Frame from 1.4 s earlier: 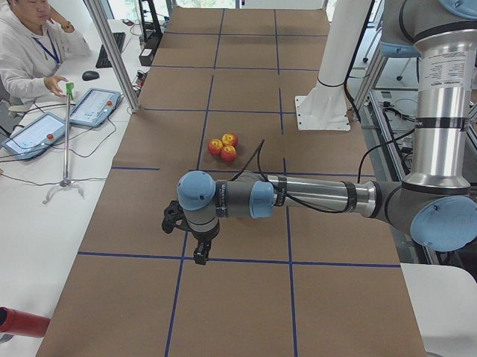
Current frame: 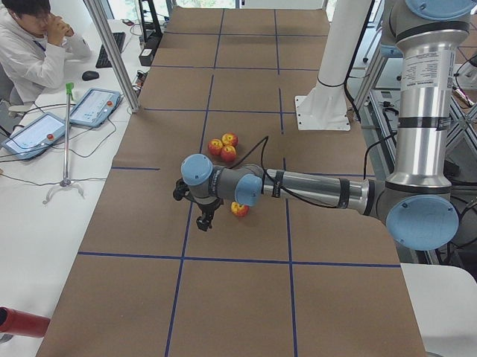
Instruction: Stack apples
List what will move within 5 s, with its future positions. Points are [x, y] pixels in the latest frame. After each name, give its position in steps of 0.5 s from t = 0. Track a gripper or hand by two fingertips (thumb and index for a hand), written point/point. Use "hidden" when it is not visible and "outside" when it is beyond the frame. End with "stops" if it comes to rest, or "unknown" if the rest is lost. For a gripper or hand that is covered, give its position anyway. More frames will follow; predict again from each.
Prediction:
red-yellow apple: [240, 208] [240, 208] [240, 208] [240, 208] [240, 208] [241, 208] [239, 202] [233, 177] [227, 152] [223, 136] [224, 137]
black gripper: [202, 230]/[208, 226] [215, 226]/[220, 220] [228, 223]/[231, 213] [240, 220]/[241, 208] [239, 220]/[241, 208] [238, 220]/[240, 208] [235, 214]/[238, 202] [229, 188]/[231, 177] [222, 162]/[224, 153] [218, 146]/[220, 137] [220, 146]/[221, 137]
hand on the left: [58, 19]/[65, 22] [50, 19]/[53, 20] [41, 20]/[42, 19] [36, 22]/[35, 20] [56, 41]/[58, 40] [77, 60]/[81, 59] [92, 74]/[99, 74] [91, 74]/[97, 73] [90, 74]/[96, 73] [93, 69]/[99, 68] [104, 55]/[111, 55]

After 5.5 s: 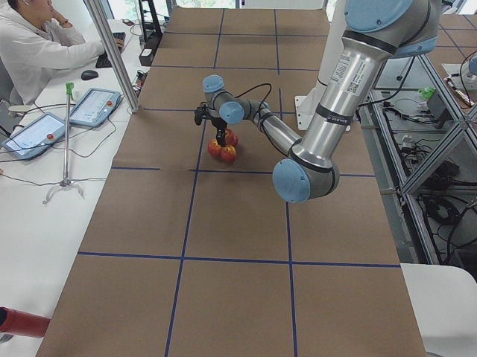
black gripper: [221, 147]/[222, 138] [220, 147]/[221, 138] [218, 148]/[220, 138] [217, 148]/[219, 138] [214, 145]/[216, 136] [211, 142]/[214, 134] [207, 187]/[211, 181] [204, 242]/[209, 237] [216, 269]/[220, 263] [214, 271]/[217, 265] [210, 271]/[213, 265]
hand on the left: [116, 42]/[122, 42] [108, 53]/[114, 53] [100, 64]/[106, 65] [92, 74]/[99, 74] [92, 74]/[99, 74] [92, 74]/[99, 74] [92, 74]/[99, 74] [92, 74]/[99, 74] [92, 74]/[98, 74] [90, 73]/[97, 73] [89, 72]/[95, 72]

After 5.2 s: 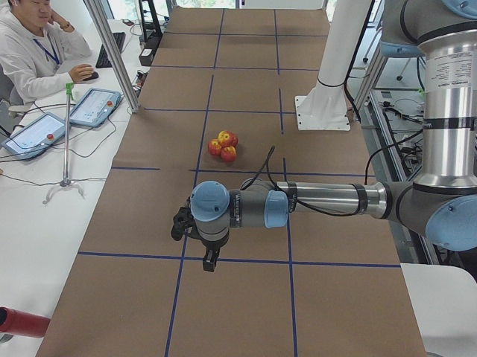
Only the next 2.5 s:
black gripper: [209, 271]/[212, 265] [209, 276]/[211, 269] [209, 276]/[211, 269] [211, 277]/[213, 270] [212, 279]/[215, 272] [214, 280]/[216, 274]
hand on the left: [88, 72]/[95, 71] [87, 71]/[94, 71] [86, 71]/[92, 70] [84, 69]/[90, 69] [82, 68]/[88, 68] [67, 71]/[72, 73]

